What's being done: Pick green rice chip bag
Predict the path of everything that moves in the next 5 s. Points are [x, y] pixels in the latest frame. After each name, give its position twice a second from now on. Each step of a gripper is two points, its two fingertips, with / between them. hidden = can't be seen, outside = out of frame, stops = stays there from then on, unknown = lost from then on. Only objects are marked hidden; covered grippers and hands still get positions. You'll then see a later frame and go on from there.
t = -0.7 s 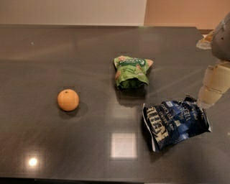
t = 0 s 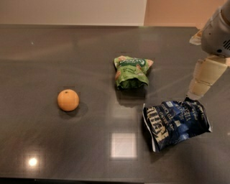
green rice chip bag: [132, 72] [132, 72] [132, 72] [132, 72] [132, 72] [132, 72] [132, 72] [132, 71] [133, 70] [134, 66] [134, 56]
robot gripper: [193, 97]/[192, 41] [175, 87]/[176, 37] [158, 81]/[161, 36] [145, 79]/[148, 38] [137, 82]/[140, 43] [131, 85]/[135, 48] [130, 88]/[133, 52] [130, 85]/[132, 56] [130, 82]/[131, 60] [131, 71]/[131, 60] [133, 60]/[132, 50]

